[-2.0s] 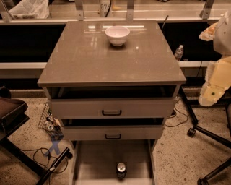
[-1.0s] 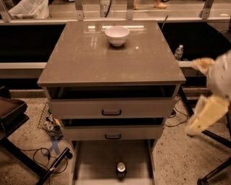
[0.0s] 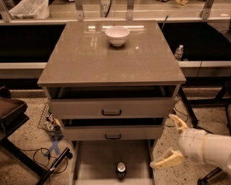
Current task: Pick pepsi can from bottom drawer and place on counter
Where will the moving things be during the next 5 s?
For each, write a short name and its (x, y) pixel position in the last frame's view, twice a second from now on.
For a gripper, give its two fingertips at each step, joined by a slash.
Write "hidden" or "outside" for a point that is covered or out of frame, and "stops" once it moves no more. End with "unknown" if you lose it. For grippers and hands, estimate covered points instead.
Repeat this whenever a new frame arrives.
robot gripper: (151, 165)/(170, 115) (143, 168)/(164, 124) (139, 171)/(160, 129) (136, 174)/(155, 133) (132, 177)/(150, 138) (129, 180)/(144, 144) (127, 181)/(142, 145) (124, 181)/(137, 146) (118, 181)/(127, 148) (116, 181)/(122, 148) (116, 180)/(122, 148)

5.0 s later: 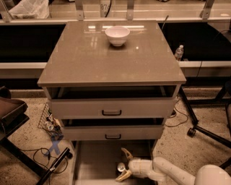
blue pepsi can: (121, 170) (121, 170) (121, 170) (121, 171) (119, 171) (118, 171) (117, 170) (120, 167) (127, 167) (134, 161) (138, 154)
robot gripper: (116, 180)/(122, 148) (116, 182)/(121, 150) (116, 183)/(120, 151) (112, 178)/(115, 158) (111, 175)/(114, 160) (111, 174)/(113, 162) (110, 173)/(111, 163) (114, 169)/(115, 159) (120, 169)/(122, 158) (127, 163)/(129, 151) (130, 155)/(132, 143)

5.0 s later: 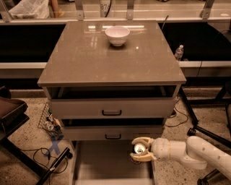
blue pepsi can: (138, 154) (138, 141) (141, 121) (144, 105) (144, 97) (144, 86) (146, 68) (136, 53) (123, 44) (114, 42) (102, 44)
robot gripper: (130, 155)/(132, 143) (129, 140)/(132, 129) (131, 118)/(135, 107) (132, 100)/(137, 89) (131, 91)/(136, 80) (131, 79)/(137, 68) (134, 59)/(141, 50) (125, 41)/(132, 36) (114, 33)/(121, 28) (104, 30)/(111, 26) (91, 33)/(98, 27)

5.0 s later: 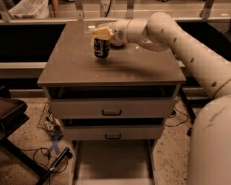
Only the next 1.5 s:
blue pepsi can: (102, 44) (94, 48) stops
robot gripper: (91, 33)/(98, 27) (82, 36)/(89, 31) (80, 36)/(87, 30) (80, 36)/(87, 30)

